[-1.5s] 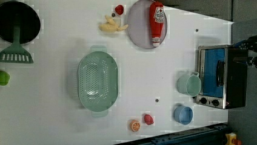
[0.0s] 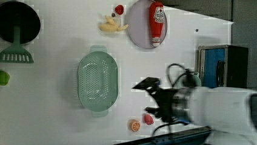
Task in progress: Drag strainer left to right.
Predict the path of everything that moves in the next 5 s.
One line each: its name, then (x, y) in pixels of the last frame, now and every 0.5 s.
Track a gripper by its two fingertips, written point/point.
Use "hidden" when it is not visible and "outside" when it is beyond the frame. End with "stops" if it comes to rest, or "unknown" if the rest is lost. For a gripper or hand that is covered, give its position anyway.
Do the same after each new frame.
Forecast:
green oval strainer: (98, 81) (98, 81) (100, 81) (104, 81) (107, 80) (111, 79) (121, 78) (134, 76) (143, 75) (151, 76) (162, 77)
black robot gripper: (132, 88)/(145, 109) (110, 82)/(118, 104) (106, 73)/(111, 93) (109, 70)/(112, 89) (110, 66)/(113, 85) (115, 67)/(117, 86) (125, 70)/(127, 88) (137, 67)/(139, 85) (147, 66)/(148, 83) (154, 66)/(156, 83) (165, 66)/(167, 82)

